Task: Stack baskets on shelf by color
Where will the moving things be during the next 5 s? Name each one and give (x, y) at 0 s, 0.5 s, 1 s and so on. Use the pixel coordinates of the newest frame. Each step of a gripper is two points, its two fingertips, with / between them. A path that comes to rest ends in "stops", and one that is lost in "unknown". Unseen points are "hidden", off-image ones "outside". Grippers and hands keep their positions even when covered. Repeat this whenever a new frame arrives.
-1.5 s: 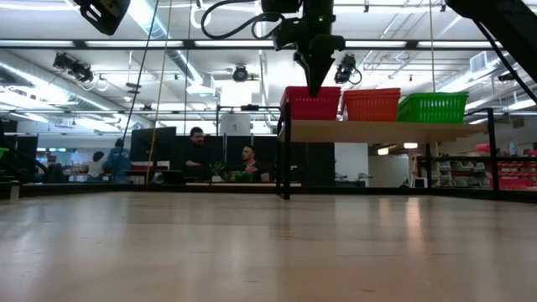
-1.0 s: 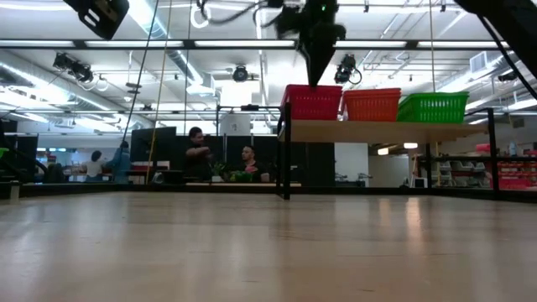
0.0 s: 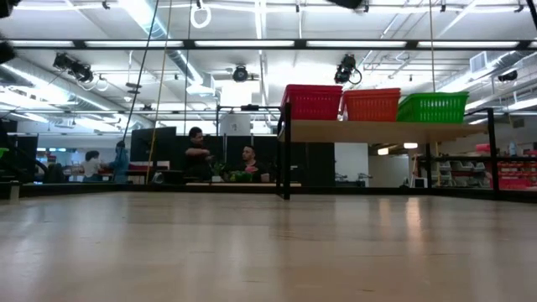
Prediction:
green plastic basket: (2, 154) (2, 154) (2, 154) (4, 161) (10, 179) (131, 72) (285, 14) (285, 19) (285, 23) (289, 30) (308, 48)
robot's left gripper: outside outside outside outside outside (128, 91)/(128, 91) (295, 8)/(295, 8) (266, 29)/(266, 29) (235, 43)/(235, 43) (230, 53)/(230, 53) (252, 77)/(251, 77)
robot's right gripper: outside/(351, 6) (493, 152)/(476, 154) outside outside outside outside (491, 162)/(473, 162) (420, 113)/(416, 113) (387, 21)/(391, 29) (362, 32)/(369, 49) (342, 75)/(349, 89)

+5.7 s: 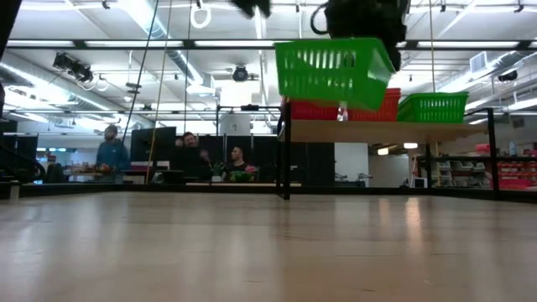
green plastic basket: (334, 73) (351, 66) (369, 59) (392, 56) (424, 60) (440, 70) (446, 83) (446, 97) stops
stack of green plastic baskets: (433, 107) (433, 107) (433, 107) (433, 107) (433, 107) (437, 106) (445, 105) stops
robot's left gripper: (266, 17)/(250, 17) outside outside (262, 13)/(257, 8) (254, 21)/(250, 16) (254, 20)/(250, 15) (256, 18)/(252, 13) (256, 18)/(252, 13) (271, 25)/(269, 22) (279, 42)/(276, 39) (291, 44)/(288, 41)
robot's right gripper: (361, 90)/(362, 91) (378, 73)/(378, 74) (387, 38)/(387, 38) (401, 53)/(401, 53) (429, 42)/(429, 42) (442, 65)/(441, 65) (440, 70)/(439, 70) (440, 67)/(437, 67) (411, 57)/(409, 62) (414, 55)/(414, 62) (462, 81)/(458, 83)

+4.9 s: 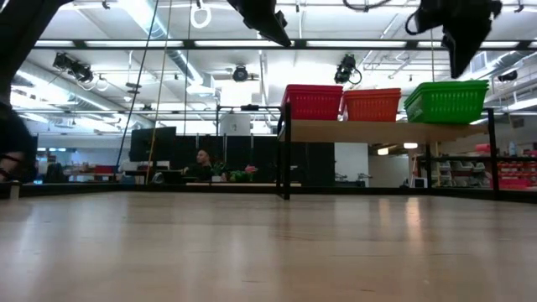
green plastic basket: (446, 98) (443, 100) (437, 103) stops
robot's left gripper: (290, 44)/(287, 41) (291, 44)/(288, 41) (288, 45)/(285, 42) (283, 48)/(280, 45) (275, 54)/(272, 50) (256, 65)/(253, 62) (252, 66)/(249, 63) (253, 66)/(250, 62) (253, 66)/(250, 62) (253, 66)/(250, 62) (259, 46)/(259, 44)
robot's right gripper: (457, 74)/(454, 78) (469, 96)/(462, 96) (457, 103)/(449, 101) (468, 98)/(460, 95) (418, 64)/(416, 65) (368, 91)/(365, 89) (384, 101)/(380, 99) (387, 97)/(386, 97) (395, 98)/(393, 98) (399, 92)/(395, 91) (406, 43)/(403, 51)

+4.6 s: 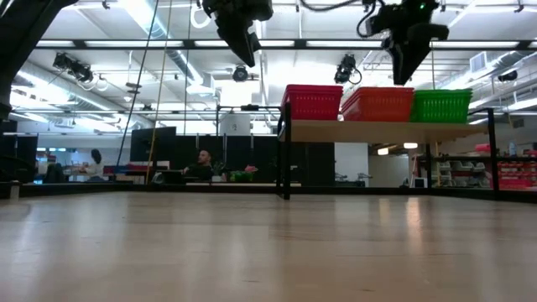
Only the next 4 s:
robot's left gripper: (253, 66)/(250, 62) (258, 30)/(257, 29) (249, 2)/(249, 1) (206, 5)/(206, 4) (177, 34)/(177, 34) (155, 75)/(154, 74) (146, 93)/(146, 92) (143, 80)/(142, 79) (139, 104)/(138, 103)
robot's right gripper: (400, 86)/(396, 86) (411, 37)/(408, 45) (443, 51)/(441, 64) (480, 74)/(476, 89) outside/(456, 20) (443, 42)/(431, 56) (428, 83)/(420, 90) (427, 96)/(419, 103) (425, 95)/(417, 102)

